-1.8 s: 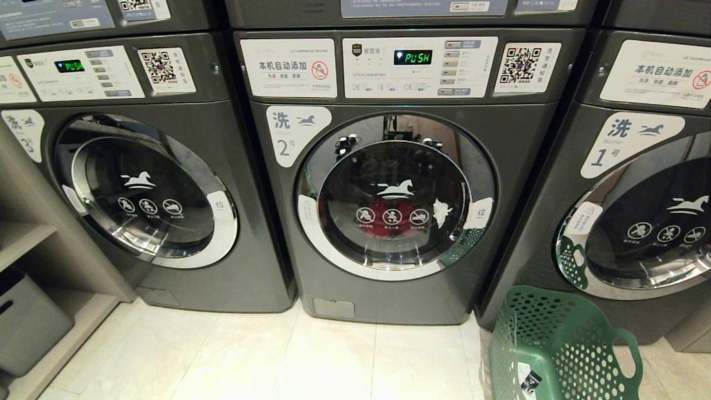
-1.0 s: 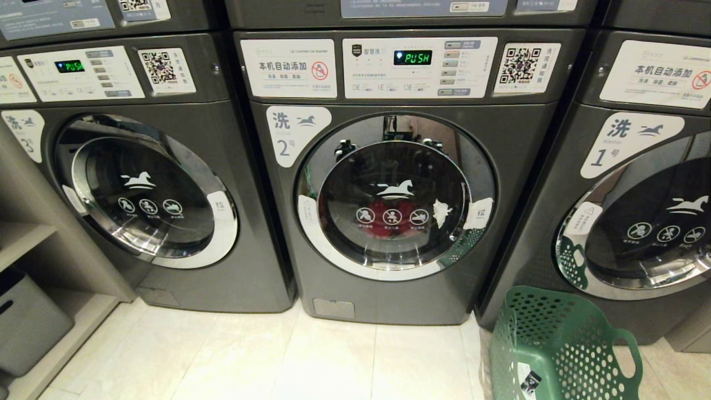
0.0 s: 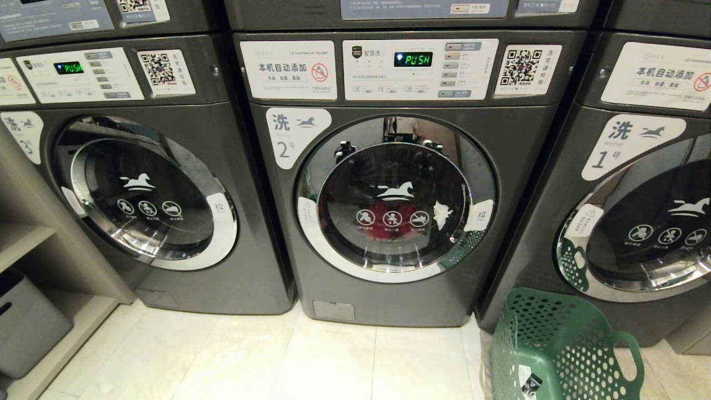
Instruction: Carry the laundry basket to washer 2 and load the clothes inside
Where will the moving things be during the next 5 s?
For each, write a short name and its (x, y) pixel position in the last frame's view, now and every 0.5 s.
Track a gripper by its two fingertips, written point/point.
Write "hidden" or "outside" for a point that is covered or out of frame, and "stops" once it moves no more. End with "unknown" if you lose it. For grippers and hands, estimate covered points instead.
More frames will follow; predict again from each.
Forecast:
robot's right gripper: outside outside outside outside outside outside (710, 265)/outside (510, 211)/(512, 210) (475, 188)/(476, 187) (458, 173)/(459, 173) (450, 175)/(452, 174)

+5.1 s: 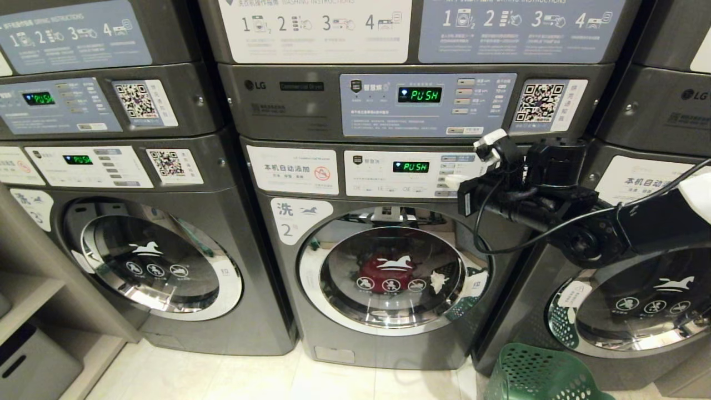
robot's right gripper: (450, 175)/(451, 175) (448, 171)/(449, 171) (448, 174)/(450, 173) (451, 187)/(452, 187) (447, 194)/(448, 193) (445, 196)/(446, 195) (447, 191)/(448, 191) (444, 188)/(445, 188) (448, 189)/(450, 188) (462, 191)/(463, 191) (506, 232)/(508, 231)

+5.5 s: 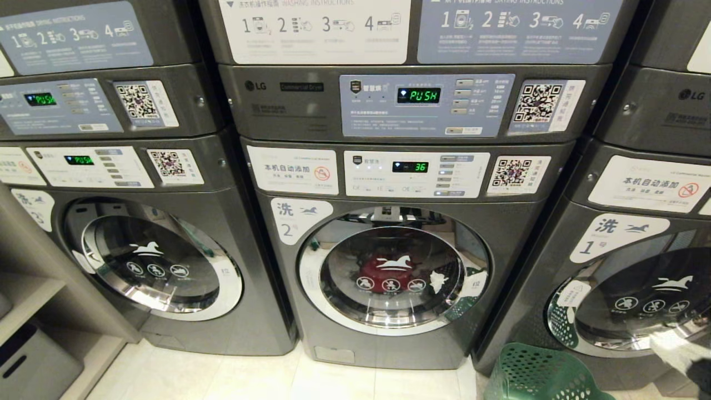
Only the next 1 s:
robot's right gripper: (654, 333)/(656, 332) outside outside

